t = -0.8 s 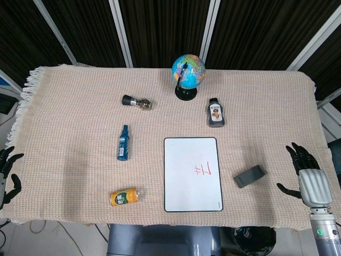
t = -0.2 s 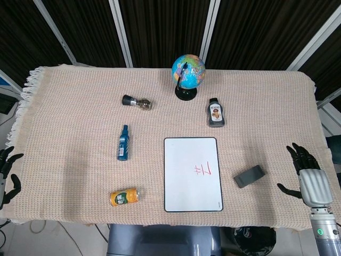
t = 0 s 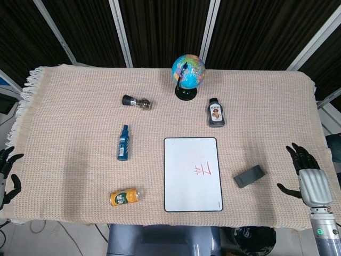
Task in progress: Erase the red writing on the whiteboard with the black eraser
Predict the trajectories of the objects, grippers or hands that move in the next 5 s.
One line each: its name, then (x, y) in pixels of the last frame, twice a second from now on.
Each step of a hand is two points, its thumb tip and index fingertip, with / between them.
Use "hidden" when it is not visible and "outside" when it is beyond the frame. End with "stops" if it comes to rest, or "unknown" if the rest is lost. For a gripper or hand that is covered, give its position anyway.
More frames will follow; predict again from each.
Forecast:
black eraser: (249, 177) (249, 177) (249, 177) (249, 177) (249, 177) (249, 177) (249, 177) (249, 177) (246, 174) (230, 163) (207, 159)
right robot hand: (277, 184)/(286, 146) (274, 189)/(277, 150) (267, 189)/(258, 153) (258, 187)/(247, 158) (252, 186)/(241, 163) (250, 185)/(239, 166) (250, 184)/(240, 168) (250, 184)/(241, 169) (246, 181)/(239, 167) (230, 170)/(223, 156) (207, 166)/(201, 153)

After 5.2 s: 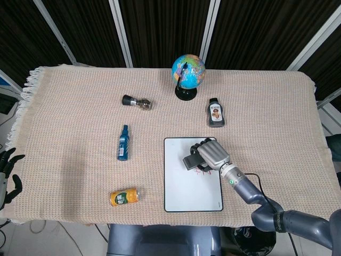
black eraser: (198, 159) (194, 163) (200, 170) (202, 178) (204, 163) (206, 159) (210, 175) (237, 165) (249, 166) stops
right robot hand: (198, 166)/(191, 153) (195, 170)/(188, 157) (200, 177)/(193, 164) (202, 184)/(195, 171) (203, 170)/(197, 156) (205, 165)/(200, 152) (210, 181)/(204, 168) (236, 172)/(231, 158) (247, 174)/(242, 157) (253, 176)/(247, 141) (265, 179)/(267, 141)

